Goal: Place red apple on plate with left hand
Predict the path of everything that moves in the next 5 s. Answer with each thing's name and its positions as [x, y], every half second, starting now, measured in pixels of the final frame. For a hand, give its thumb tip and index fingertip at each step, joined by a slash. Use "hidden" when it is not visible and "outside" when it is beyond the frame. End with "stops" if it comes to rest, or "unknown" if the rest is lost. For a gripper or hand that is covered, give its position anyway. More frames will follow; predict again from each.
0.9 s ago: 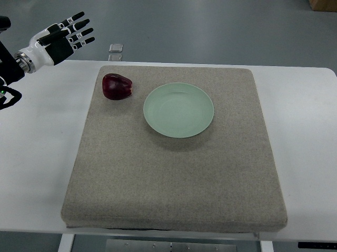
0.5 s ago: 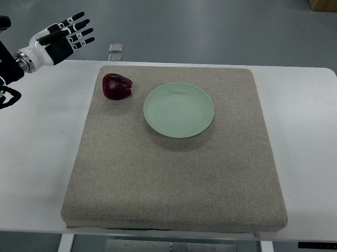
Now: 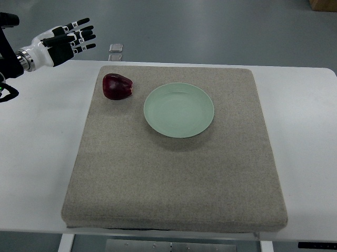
dark red apple: [117, 87] [117, 87] [117, 87] [117, 87] [117, 87] [117, 87] [118, 81] [137, 56] [168, 69] [177, 91] [180, 99]
black and white robot hand: [92, 33]/[89, 19] [110, 64]/[112, 35] [109, 83]/[121, 52] [110, 99]/[129, 67] [112, 103]/[131, 74] [114, 101]/[130, 76] [116, 95]/[130, 73] [134, 73]/[151, 48] [165, 87]/[183, 61] [174, 107]/[192, 83] [174, 113]/[195, 82]

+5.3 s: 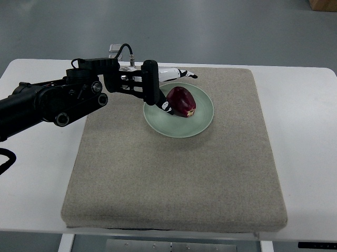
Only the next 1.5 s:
black and white robot hand: [174, 113]/[197, 77] [159, 58]/[163, 20] [126, 28]/[119, 9] [106, 20]/[101, 12]

